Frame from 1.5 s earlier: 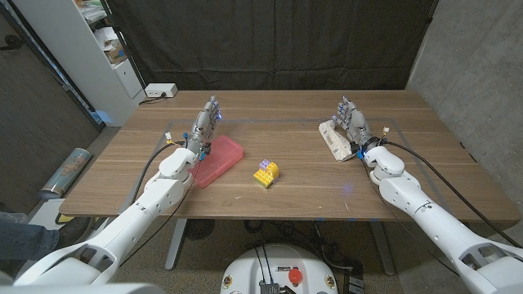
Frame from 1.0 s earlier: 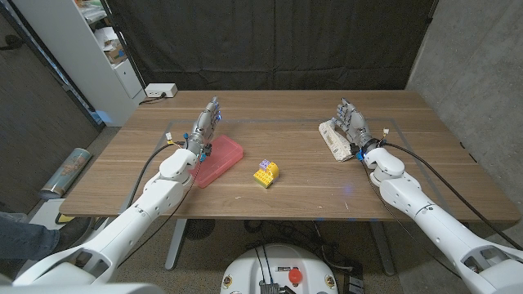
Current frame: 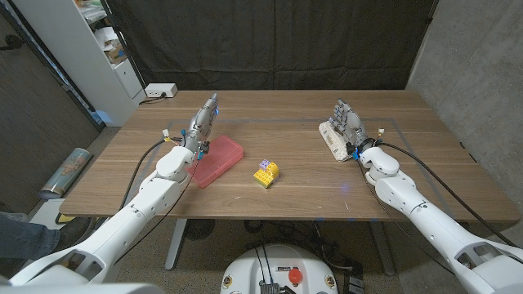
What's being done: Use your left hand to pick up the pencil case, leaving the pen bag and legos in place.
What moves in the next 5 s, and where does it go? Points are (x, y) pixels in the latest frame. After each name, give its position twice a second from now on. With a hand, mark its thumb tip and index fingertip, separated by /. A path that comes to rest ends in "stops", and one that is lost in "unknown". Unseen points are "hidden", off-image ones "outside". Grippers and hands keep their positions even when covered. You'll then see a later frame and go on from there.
left robot hand: (216, 94)/(217, 96) (216, 93)/(216, 96) (216, 92)/(216, 95) (217, 93)/(216, 94) (217, 95)/(215, 95) (216, 97)/(214, 95) (216, 99)/(213, 95) (215, 101)/(211, 97) (214, 104)/(210, 98) (214, 107)/(210, 101) (212, 109)/(207, 102)
right robot hand: (339, 99)/(335, 106) (340, 99)/(336, 106) (342, 99)/(337, 105) (342, 98)/(337, 105) (342, 97)/(337, 105) (342, 98)/(337, 105) (343, 97)/(338, 104) (346, 93)/(341, 100) (349, 93)/(344, 99) (351, 95)/(345, 101) (353, 96)/(347, 102)

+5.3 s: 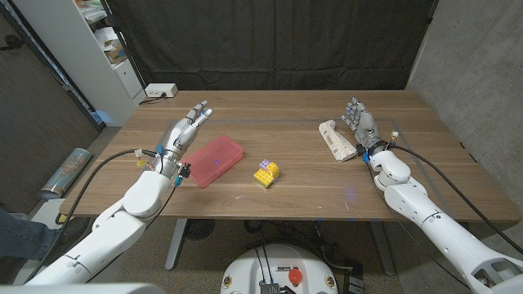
left robot hand: (211, 110)/(206, 102) (210, 112)/(203, 102) (210, 114)/(201, 101) (213, 115)/(201, 101) (214, 117)/(200, 102) (215, 120)/(200, 105) (215, 125)/(199, 108) (216, 130)/(199, 112) (216, 134)/(198, 114) (216, 136)/(196, 114) (217, 139)/(197, 115)

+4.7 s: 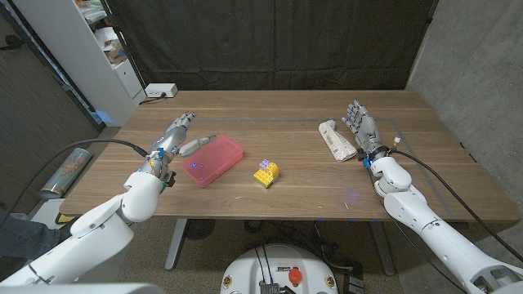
left robot hand: (216, 136)/(195, 114) (217, 140)/(197, 115) (219, 145)/(199, 115) (221, 148)/(202, 116) (223, 151)/(204, 119) (227, 153)/(208, 122) (231, 155)/(212, 126) (232, 156)/(215, 129) (235, 159)/(219, 133) (236, 163)/(222, 136) (235, 164)/(222, 139)

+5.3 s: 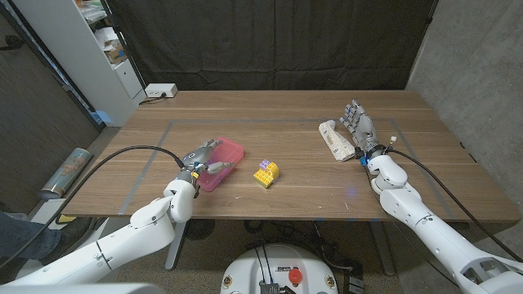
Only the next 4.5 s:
pink translucent pencil case: (216, 164) (216, 164) (217, 164) (217, 162) (216, 158) (215, 153) (214, 147) (215, 141) (215, 135) (216, 128)
left robot hand: (235, 164)/(221, 140) (234, 164)/(222, 141) (234, 163)/(222, 141) (234, 159)/(222, 137) (233, 155)/(222, 133) (232, 150)/(220, 127) (232, 145)/(220, 121) (233, 139)/(221, 115) (234, 134)/(221, 108) (234, 128)/(222, 100)

